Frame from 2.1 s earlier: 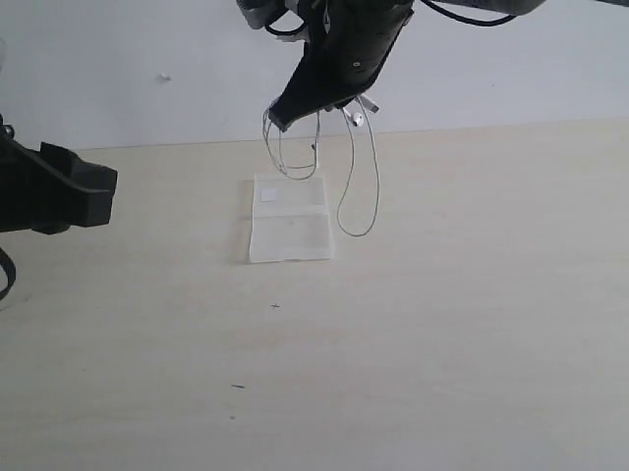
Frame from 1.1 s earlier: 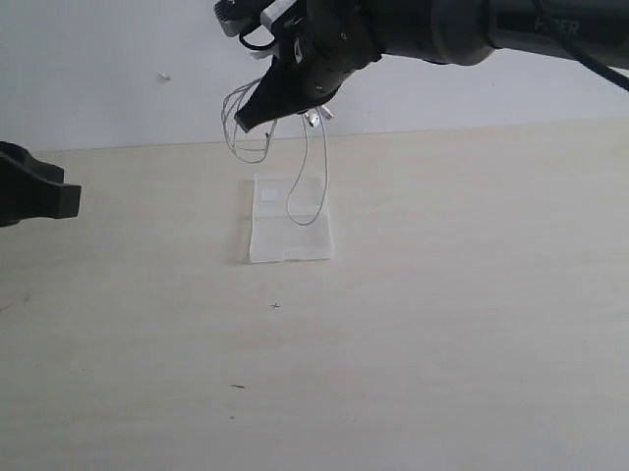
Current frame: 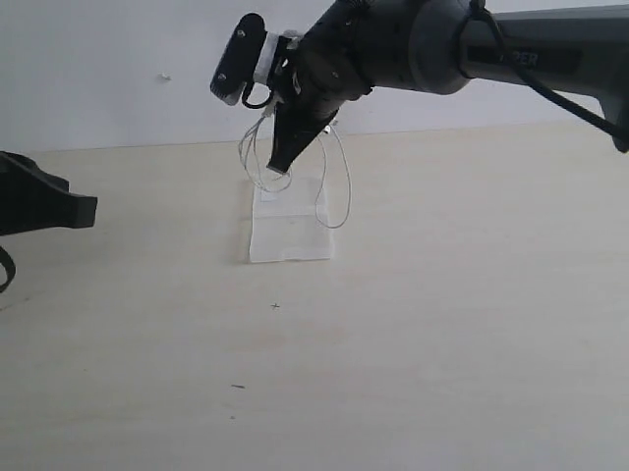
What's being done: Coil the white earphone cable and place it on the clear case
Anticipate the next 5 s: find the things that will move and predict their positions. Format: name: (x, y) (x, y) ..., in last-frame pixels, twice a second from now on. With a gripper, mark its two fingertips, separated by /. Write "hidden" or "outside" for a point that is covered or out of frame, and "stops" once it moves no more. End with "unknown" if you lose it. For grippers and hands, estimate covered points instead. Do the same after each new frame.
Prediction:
white earphone cable: (296, 164) (294, 165) (287, 162) (272, 150) (278, 146) (291, 193) (294, 207) (291, 222) (291, 227) (293, 229) (294, 231)
robot's right gripper: (292, 121)/(293, 119) (287, 112)/(287, 110) (292, 121)/(293, 119) (283, 112)/(285, 111) (288, 107)/(290, 106) (297, 151)/(300, 150) (304, 174)/(306, 173) (297, 214)/(300, 213) (292, 212)/(294, 211) (275, 206)/(298, 195) (287, 224)/(320, 211)

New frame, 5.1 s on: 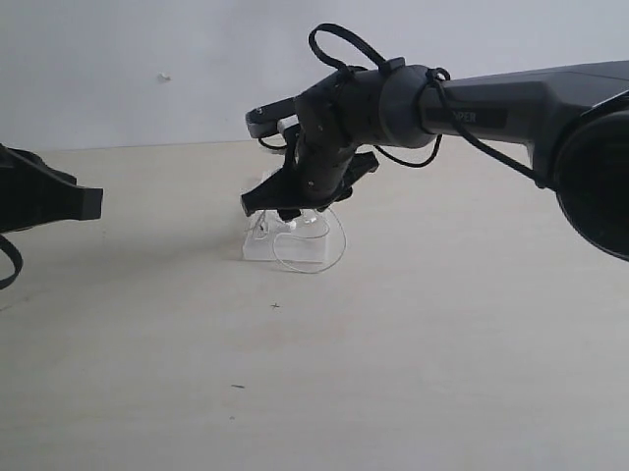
robot's left gripper: (71, 188)/(72, 188) (70, 194)/(71, 194) (69, 197)/(70, 197) (69, 197)/(69, 197) (62, 201)/(63, 201) (62, 201)/(63, 201) (61, 201)/(62, 201) (61, 201)/(62, 201) (59, 204)/(60, 204) (59, 204)/(60, 204) (34, 174)/(35, 174)
robot's right gripper: (284, 221)/(319, 208) (263, 199)/(306, 190) (272, 171)/(313, 160) (312, 131)/(312, 131) (372, 126)/(372, 126) (595, 174)/(595, 174) outside outside outside outside outside

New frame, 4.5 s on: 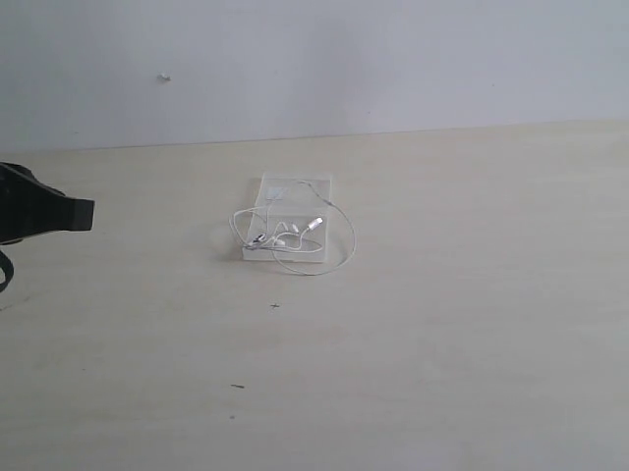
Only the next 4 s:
robot's left gripper: (59, 204)/(60, 204) (34, 174)/(35, 174) outside outside outside outside stops

